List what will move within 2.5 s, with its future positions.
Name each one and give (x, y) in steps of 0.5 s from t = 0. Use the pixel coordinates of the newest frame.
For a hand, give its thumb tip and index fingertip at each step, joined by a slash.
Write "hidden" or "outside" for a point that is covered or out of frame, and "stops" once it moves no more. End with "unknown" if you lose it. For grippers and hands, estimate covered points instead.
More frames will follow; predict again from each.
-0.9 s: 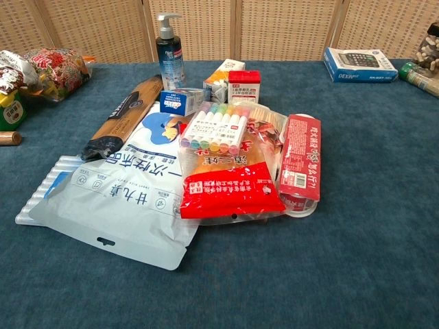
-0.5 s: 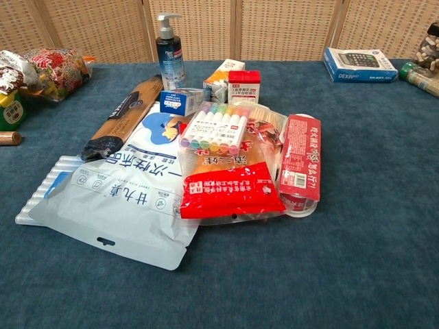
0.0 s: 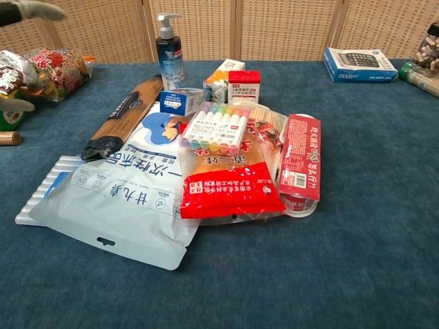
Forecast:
blue and white carton: (185, 101) (185, 101) (185, 101) (185, 101) (188, 94) (201, 77)
clear pack of colored markers: (215, 127) (215, 127) (215, 127) (215, 127) (224, 129) (224, 129)
five-fingered robot hand: (34, 107)/(65, 16) (124, 111)/(168, 44) (148, 120)/(192, 60) (170, 127)/(211, 69) (182, 118)/(193, 88) (188, 88)/(191, 58)

